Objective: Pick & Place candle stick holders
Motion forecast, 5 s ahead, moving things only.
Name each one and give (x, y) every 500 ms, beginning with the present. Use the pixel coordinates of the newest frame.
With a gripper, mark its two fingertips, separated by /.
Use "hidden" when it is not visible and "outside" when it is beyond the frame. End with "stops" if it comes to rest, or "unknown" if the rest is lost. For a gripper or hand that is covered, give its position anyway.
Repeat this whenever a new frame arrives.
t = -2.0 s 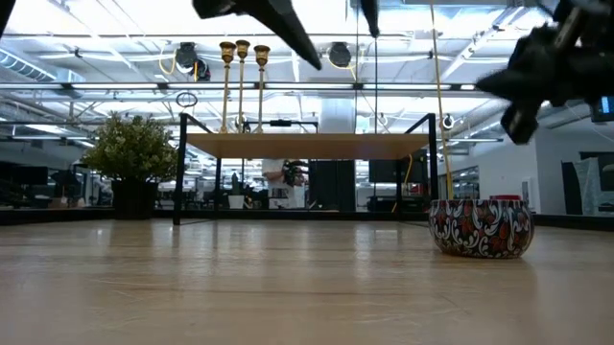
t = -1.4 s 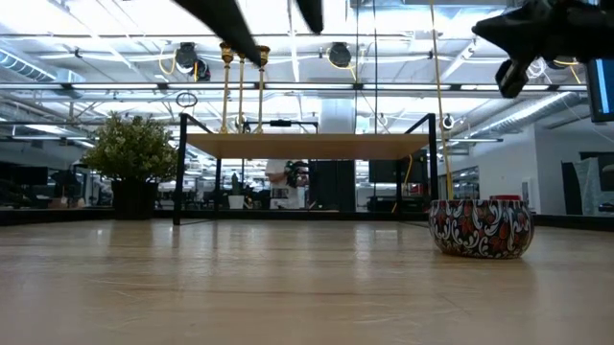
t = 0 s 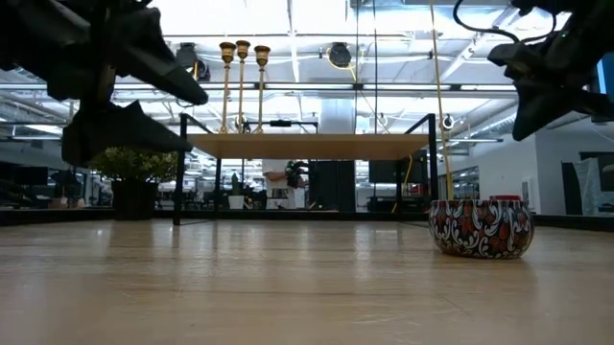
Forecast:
robot's left gripper: (192, 147)/(209, 102) (195, 142)/(208, 96) (195, 140)/(206, 94) (192, 140)/(198, 88) (231, 25)/outside (178, 20)/outside (175, 60)/(138, 18) (165, 66)/(133, 32) (155, 67)/(123, 34) (154, 68)/(123, 33) (152, 75)/(122, 40)
robot's right gripper: (513, 140)/(514, 140) (484, 124)/(485, 124) (473, 122)/(476, 124) (461, 127)/(479, 140) (459, 128)/(474, 139) (448, 119)/(461, 131) (444, 116)/(465, 133) (441, 114)/(467, 134) (469, 137)/(502, 152) (472, 169)/(515, 179) (454, 171)/(497, 184)

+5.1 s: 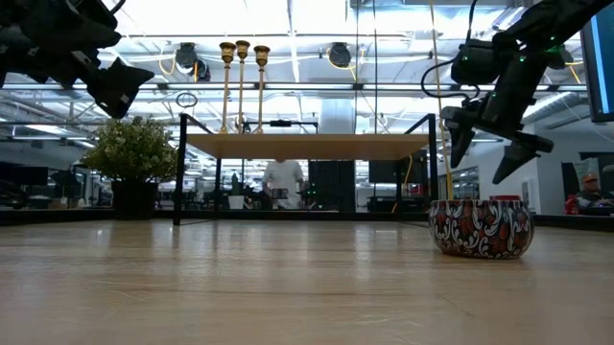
robot's right gripper: (451, 169)/(491, 182) (450, 168)/(489, 182) (447, 166)/(484, 180) (450, 168)/(487, 178) (453, 171)/(492, 182) (460, 197)/(502, 203) (462, 211)/(504, 214) (457, 216)/(496, 218) (461, 217)/(499, 216) (462, 217)/(499, 216) (470, 220)/(508, 217)

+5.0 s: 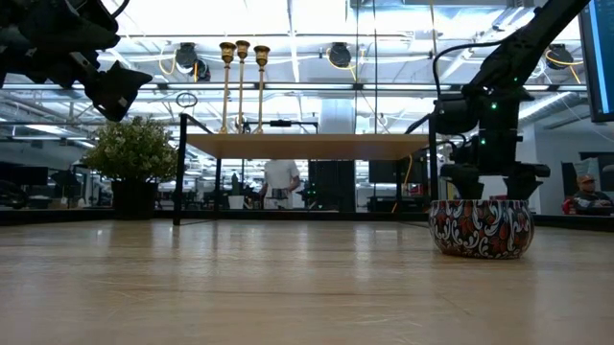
clear glass candle holder: hidden hidden hidden hidden (507, 191) (490, 146) (446, 108) (402, 70) (365, 77) (346, 99) (340, 119)
robot's right gripper: (470, 220)/(508, 217) (470, 219)/(509, 217) (475, 219)/(504, 217) (478, 218)/(507, 216) (485, 190)/(515, 192) (467, 142)/(495, 152) (435, 81)/(456, 96) (387, 61)/(405, 78) (350, 67)/(368, 82) (331, 92)/(349, 103) (320, 114)/(337, 121)

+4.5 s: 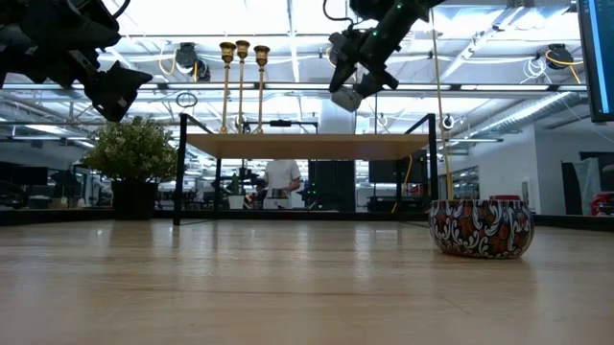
clear glass candle holder: (346, 99) (340, 119) (335, 133) stops
robot's right gripper: (331, 92)/(349, 103) (320, 114)/(337, 121) (323, 132)/(340, 137) (321, 132)/(337, 136) (321, 132)/(337, 136) (319, 131)/(338, 136) (313, 126)/(332, 132) (312, 91)/(328, 98) (364, 55)/(377, 65) (431, 40)/(444, 55) (491, 29)/(507, 52)

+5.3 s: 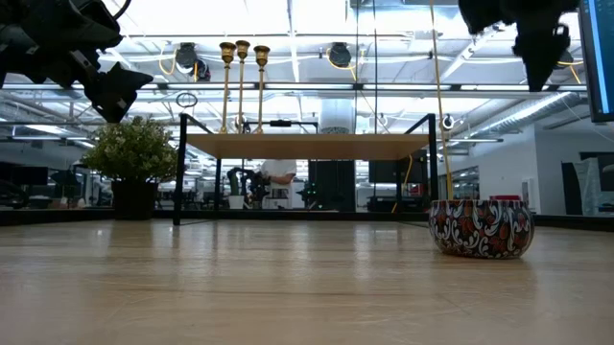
robot's right gripper: (531, 71)/(538, 93) (541, 96)/(529, 148) (504, 131)/(497, 174) (490, 159)/(477, 200) (466, 142)/(440, 183) (462, 119)/(424, 165) (498, 110)/(432, 164) (488, 110)/(437, 169) (488, 107)/(424, 160) (493, 124)/(419, 157) (500, 173)/(417, 185)

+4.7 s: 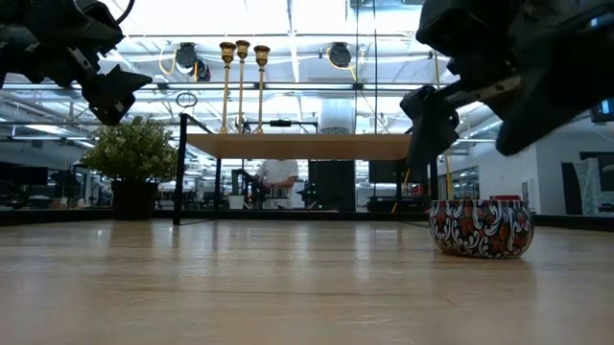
floral patterned ceramic candle holder: (482, 229) (482, 229) (482, 229) (466, 227) (461, 227) (457, 227) (452, 219) (446, 181) (426, 126) (383, 69) (387, 88)
robot's right gripper: (498, 159)/(418, 175) (513, 196)/(423, 204) (523, 256)/(432, 251) (486, 255)/(418, 244) (481, 256)/(416, 243) (480, 255)/(417, 243) (470, 253)/(423, 245) (473, 243)/(426, 236) (431, 128)/(402, 147) (367, 71)/(371, 77) (373, 95)/(385, 96)

